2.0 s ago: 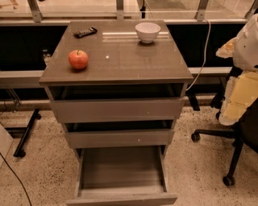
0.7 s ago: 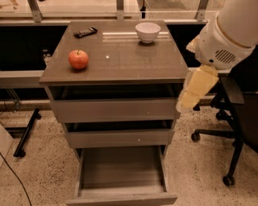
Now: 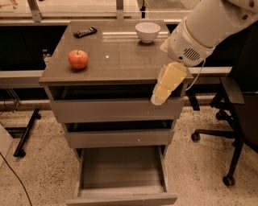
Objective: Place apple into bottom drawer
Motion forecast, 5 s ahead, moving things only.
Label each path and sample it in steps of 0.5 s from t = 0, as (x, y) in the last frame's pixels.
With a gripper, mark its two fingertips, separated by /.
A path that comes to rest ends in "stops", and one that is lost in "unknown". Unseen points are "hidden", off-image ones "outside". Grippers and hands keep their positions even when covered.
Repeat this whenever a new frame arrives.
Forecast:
gripper: (155, 101)/(161, 48) (150, 100)/(160, 47) (139, 96)/(151, 45) (124, 90)/(138, 43) (108, 84)/(125, 41) (102, 82)/(116, 41) (100, 80)/(113, 40) (95, 82)/(108, 42) (87, 81)/(102, 44) (81, 76)/(97, 42) (73, 71)/(87, 42)

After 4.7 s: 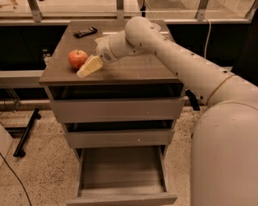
red apple: (78, 60) (78, 60) (78, 59) (77, 59) (79, 60) (89, 61) (97, 68) (102, 82) (108, 106) (113, 130) (115, 140)
gripper: (79, 75)/(96, 41) (70, 68)/(83, 43) (66, 64)/(76, 45) (64, 61)/(73, 47) (66, 61)/(73, 49) (76, 62)/(84, 48) (83, 69)/(92, 54) (89, 85)/(97, 69) (94, 110)/(103, 93) (101, 134)/(110, 118) (102, 144)/(111, 128)

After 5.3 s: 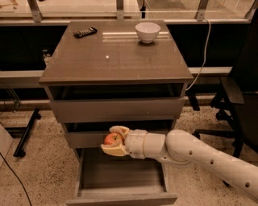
red apple: (114, 142) (117, 149) (120, 154) (121, 158) (121, 159) (119, 160) (117, 163) (118, 166) (119, 167) (118, 167) (118, 169)
gripper: (102, 146)/(110, 130) (106, 152)/(114, 137) (108, 158)/(117, 144) (111, 161)/(119, 147) (111, 161)/(119, 148) (109, 163)/(118, 150) (108, 165)/(116, 153) (109, 167)/(116, 157) (111, 168)/(119, 159) (110, 169)/(118, 159) (110, 170)/(118, 161)

